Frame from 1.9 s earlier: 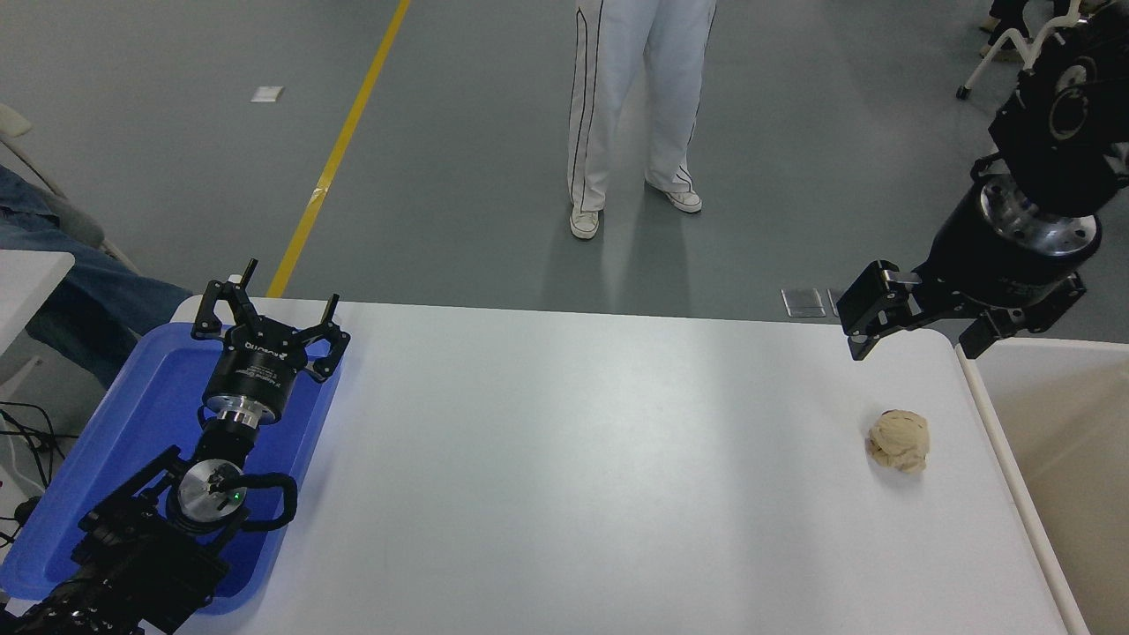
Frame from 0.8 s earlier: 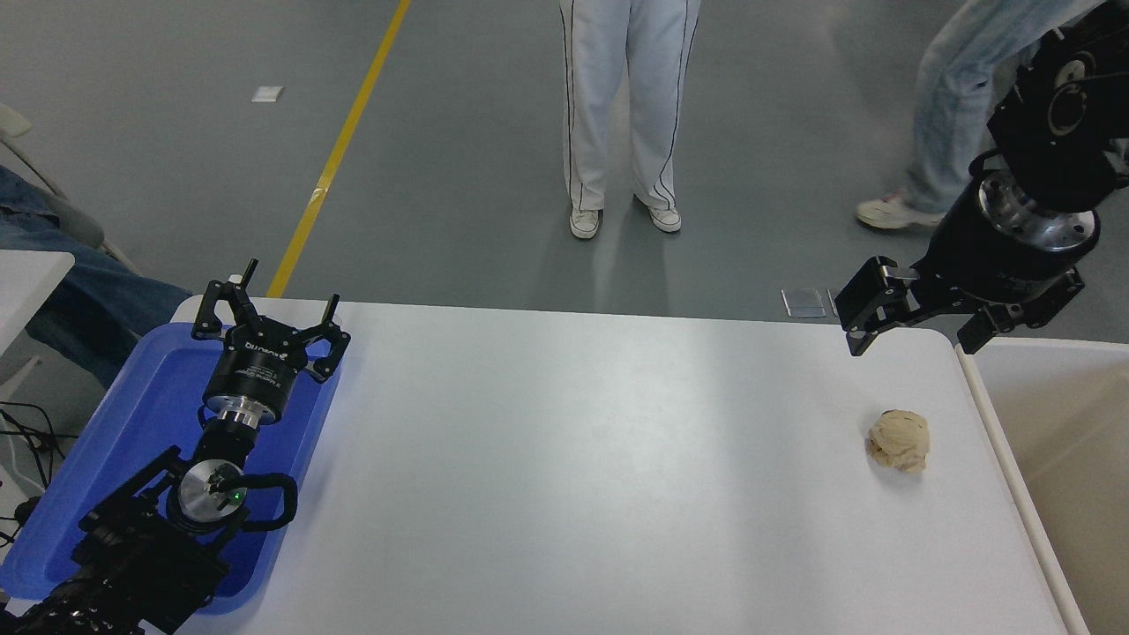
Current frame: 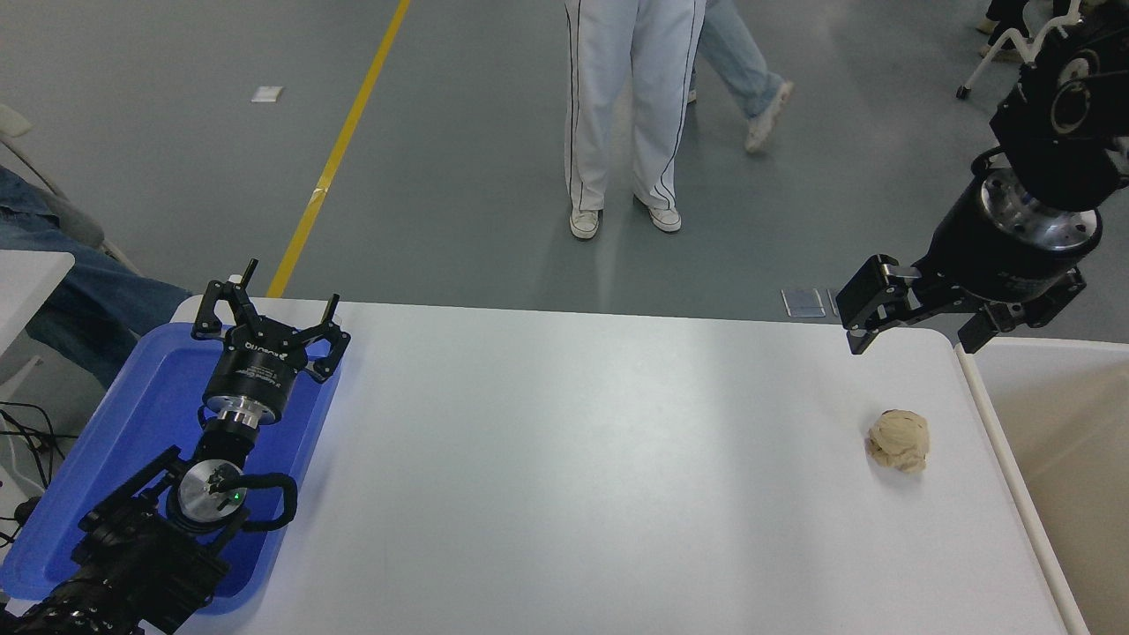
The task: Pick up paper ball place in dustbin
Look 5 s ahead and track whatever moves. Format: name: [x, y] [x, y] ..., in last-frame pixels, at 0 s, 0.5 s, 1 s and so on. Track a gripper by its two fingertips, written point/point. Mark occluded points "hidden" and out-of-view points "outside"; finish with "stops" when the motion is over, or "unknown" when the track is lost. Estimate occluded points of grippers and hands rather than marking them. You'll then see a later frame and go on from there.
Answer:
robot's right gripper: [860, 342]/[964, 342] [871, 340]/[976, 341] [894, 328]/[996, 328] [939, 327]/[1036, 327] [965, 360]/[1057, 361] [947, 386]/[1032, 394] [925, 407]/[1003, 420] [898, 410]/[970, 430] [874, 403]/[942, 427] [876, 409]/[944, 428] [878, 419]/[941, 434]

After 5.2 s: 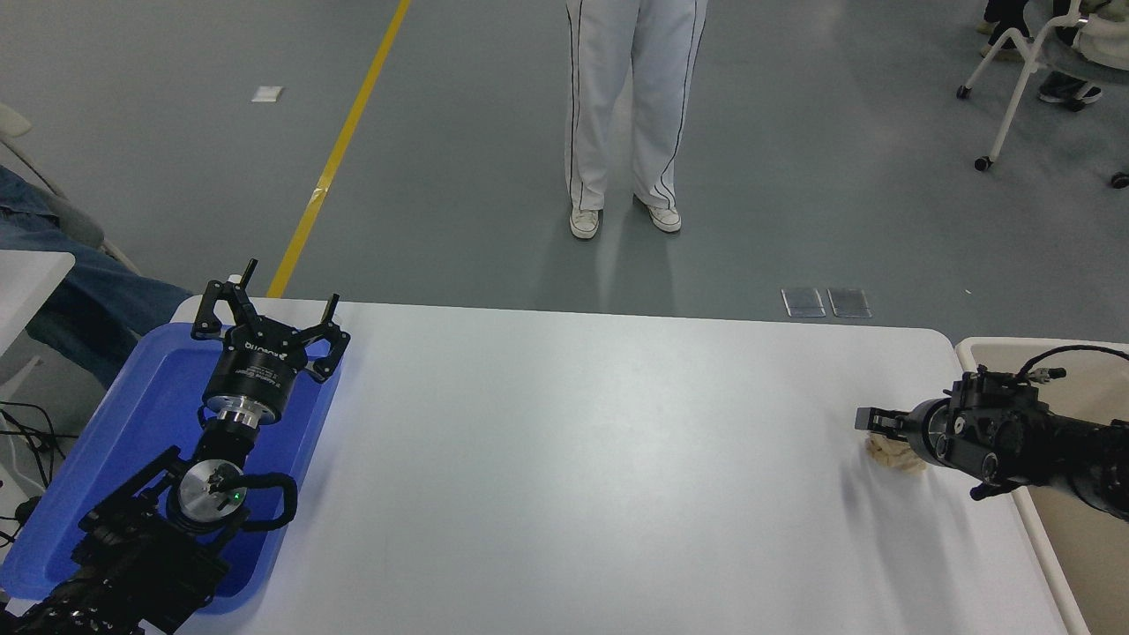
crumpled brown paper ball: [898, 441] [896, 450] [903, 461] [937, 467] [970, 436] [979, 326] [1013, 291] hidden hidden hidden hidden
robot's right gripper: [877, 422]/[937, 436] [896, 450]/[896, 450] [901, 449]/[901, 449] [935, 452]/[935, 452] [965, 421]/[965, 421] [971, 305]/[971, 305] [1018, 271]/[1018, 271] outside outside outside outside

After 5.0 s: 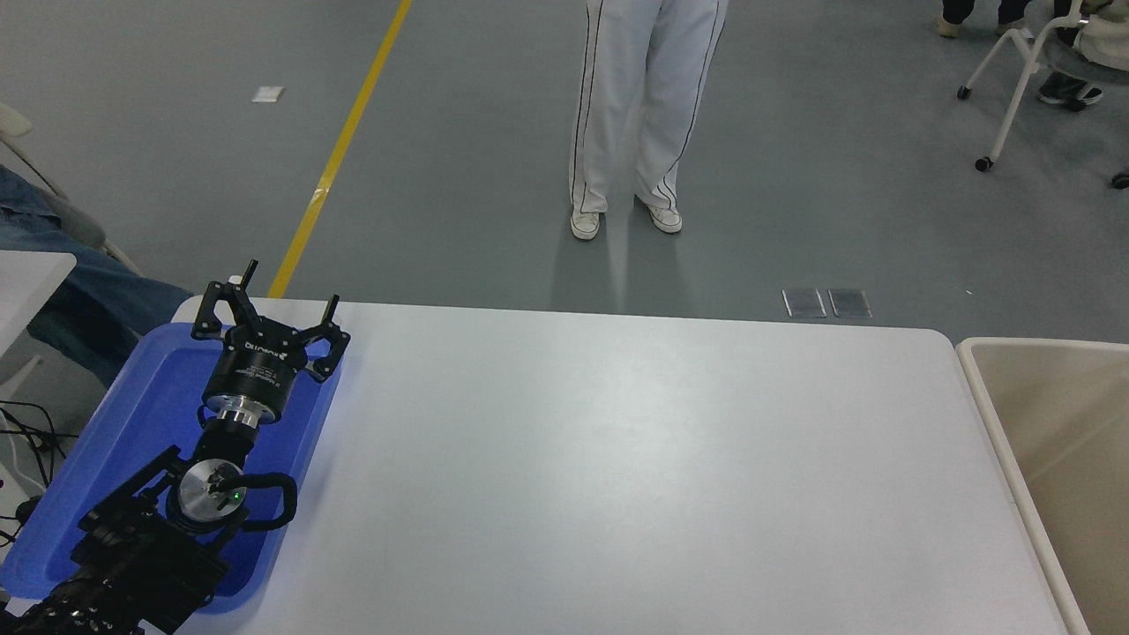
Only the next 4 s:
crumpled brown paper ball: hidden hidden [1126, 480] [1126, 477] [1053, 527] hidden hidden hidden hidden
robot's right gripper: outside outside outside outside outside outside outside [1043, 261]/[1000, 322] [939, 273]/[883, 321]

